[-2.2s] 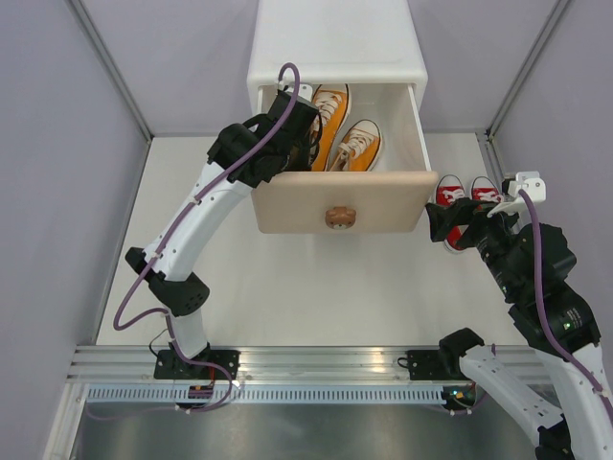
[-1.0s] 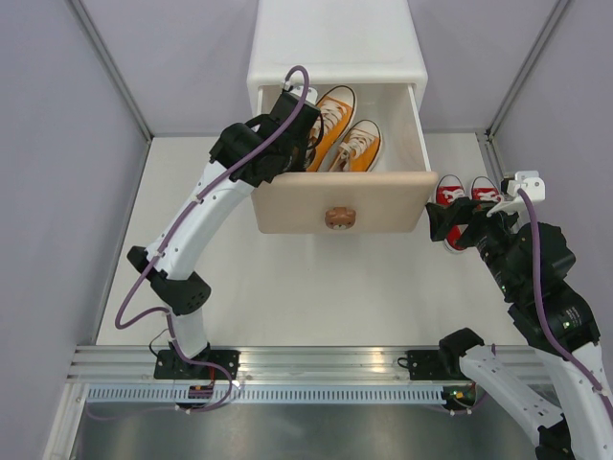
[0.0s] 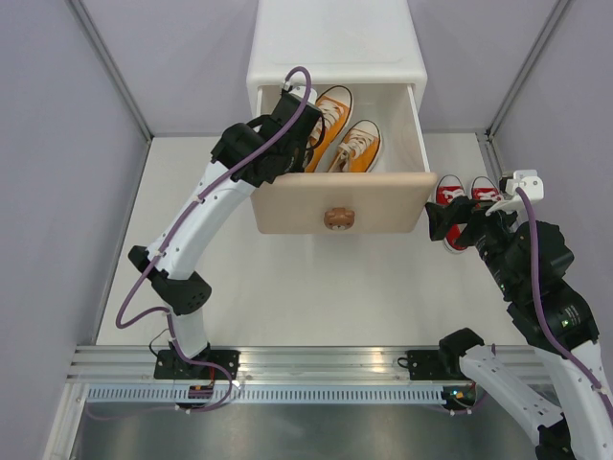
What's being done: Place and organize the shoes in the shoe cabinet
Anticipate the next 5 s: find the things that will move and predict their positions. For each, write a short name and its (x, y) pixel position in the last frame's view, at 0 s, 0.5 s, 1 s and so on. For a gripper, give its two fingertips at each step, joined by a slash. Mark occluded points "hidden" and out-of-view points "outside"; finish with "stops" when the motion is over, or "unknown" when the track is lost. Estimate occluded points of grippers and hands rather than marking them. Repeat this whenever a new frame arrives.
orange sneaker: (321, 130) (321, 141) stops
robot's left gripper: (288, 158)/(288, 158) (286, 156)/(289, 157) (281, 151)/(298, 155) (283, 148)/(315, 154) (287, 142)/(324, 148) (291, 137)/(331, 141) (291, 131)/(331, 134) (278, 124)/(318, 126) (236, 144)/(276, 146) (210, 191)/(247, 196) (226, 209)/(261, 220)
robot's right gripper: (428, 202)/(467, 199) (428, 202)/(467, 199) (427, 202)/(466, 199) (427, 201)/(466, 198) (430, 199)/(469, 196) (434, 197)/(474, 194) (435, 197)/(474, 193) (451, 190)/(493, 186) (448, 202)/(490, 194) (437, 219)/(476, 209) (419, 225)/(454, 210)

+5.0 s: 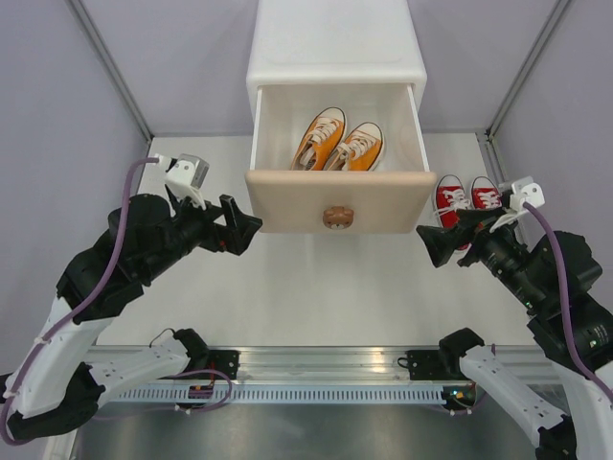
orange sneaker: (318, 145) (318, 143) (319, 139) (320, 121) (321, 104) (322, 91) hidden hidden hidden hidden hidden
orange sneaker: (355, 156) (355, 154) (355, 150) (354, 133) (354, 116) (352, 102) hidden hidden hidden hidden hidden
beige drawer with bear knob: (338, 161) (338, 159) (337, 156) (337, 143) (337, 130) (337, 121) stops
robot's left gripper: (226, 209)/(261, 220) (229, 211)/(264, 220) (240, 197)/(276, 203) (251, 172)/(288, 175) (259, 156)/(297, 156) (252, 144)/(289, 141) (253, 144)/(289, 140) (249, 145)/(286, 140) (229, 178)/(265, 173) (194, 224)/(226, 214) (190, 240)/(222, 232)
robot's right gripper: (419, 225)/(454, 210) (403, 217)/(436, 203) (405, 196)/(441, 187) (404, 166)/(442, 160) (397, 142)/(436, 139) (389, 131)/(428, 131) (389, 131)/(426, 132) (398, 136)/(435, 139) (396, 178)/(431, 180) (350, 216)/(382, 212) (324, 201)/(355, 197)

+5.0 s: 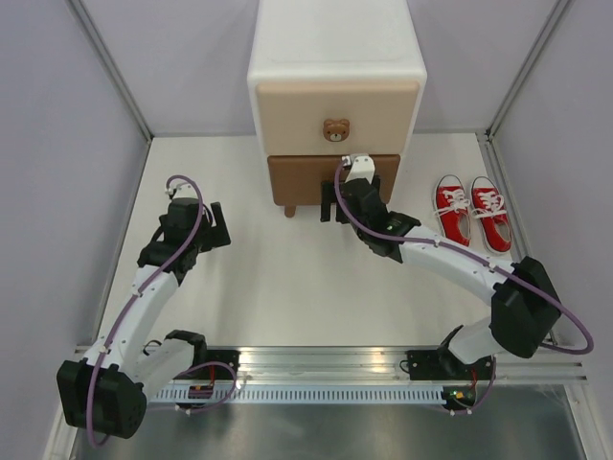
brown drawer with bear knob: (333, 180) (333, 181) (333, 184) (335, 195) (337, 208) (339, 219) (340, 225) stops
robot's right gripper: (325, 202)/(357, 198) (317, 194)/(344, 191) (322, 196)/(342, 195) (325, 225)/(346, 224) (329, 253)/(350, 250) (330, 277)/(351, 273) (330, 290)/(356, 285) (317, 281)/(350, 272) (356, 208)/(394, 207) (378, 199)/(411, 202) (370, 205)/(402, 206)

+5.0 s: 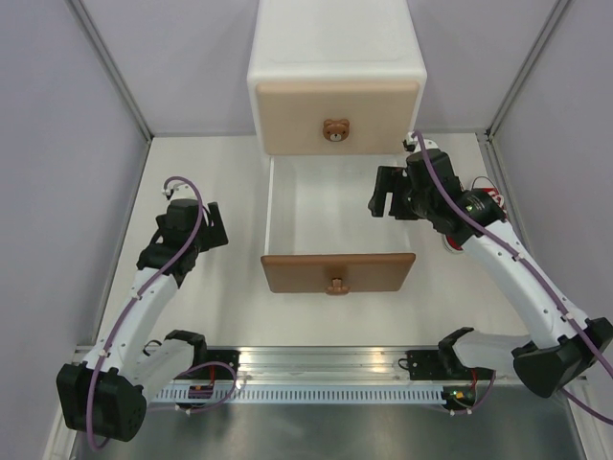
red sneaker: (453, 214) (453, 214) (453, 214) (453, 214) (450, 213) (444, 211) (451, 198) (472, 155) (428, 159) (406, 179) (362, 224)
robot's left gripper: (186, 240)/(219, 231) (188, 239)/(221, 231) (191, 232)/(224, 224) (189, 207)/(223, 199) (190, 210)/(224, 203) (192, 212)/(225, 204) (193, 214)/(225, 207) (190, 220)/(223, 213) stops
robot's right gripper: (370, 205)/(402, 206) (404, 191)/(439, 196) (462, 203)/(488, 217) (464, 222)/(480, 235) (460, 228)/(470, 236) (450, 226)/(450, 226) (455, 218)/(455, 218) (475, 181)/(475, 181) (431, 186)/(431, 186) (403, 206)/(403, 206) (392, 226)/(392, 226)

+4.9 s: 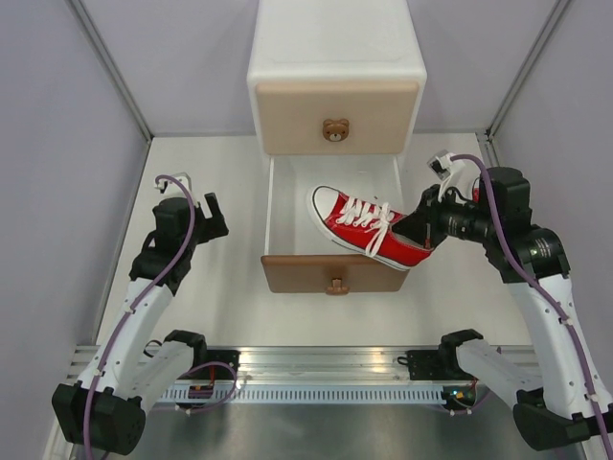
red sneaker: (370, 229) (340, 211) (336, 203) (320, 200) (310, 200) (306, 202) stops
robot's left gripper: (188, 224)/(221, 217) (188, 224)/(221, 217) (189, 225)/(222, 217) (190, 225)/(222, 218) (190, 225)/(223, 218) (190, 226)/(223, 218) (191, 226)/(223, 218) (191, 226)/(223, 218) (189, 226)/(222, 218) (187, 227)/(220, 220) (189, 235)/(222, 229)
robot's right gripper: (394, 226)/(394, 226) (368, 208)/(368, 208) (357, 207)/(357, 207) (337, 209)/(337, 209) (321, 211)/(321, 211) (318, 212)/(321, 213) (309, 202)/(330, 206) (313, 177)/(347, 178) (388, 160)/(428, 166) (469, 176)/(505, 194) (493, 202)/(518, 226)

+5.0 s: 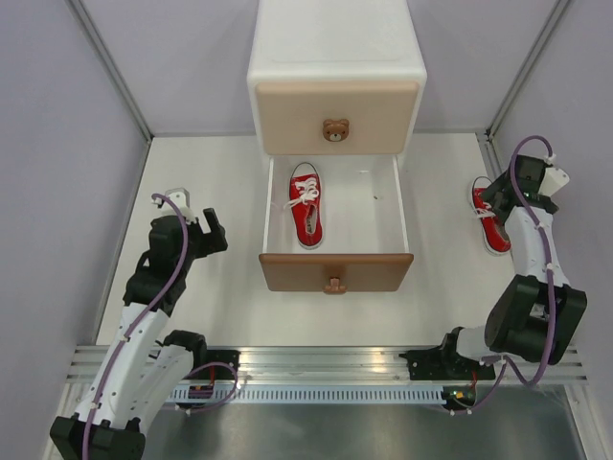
red sneaker: (491, 215) (491, 215) (488, 215) (483, 213) (482, 212) (483, 212) (486, 204) (506, 158) (447, 136) (390, 155) (338, 186)
robot's right gripper: (493, 202)/(518, 226) (481, 216)/(504, 237) (464, 217)/(483, 233) (454, 204)/(473, 218) (470, 221)/(483, 232) (471, 233)/(475, 237) (481, 237)/(481, 237) (502, 192)/(502, 192) (456, 170)/(456, 170) (406, 181)/(406, 181) (359, 199)/(359, 199)

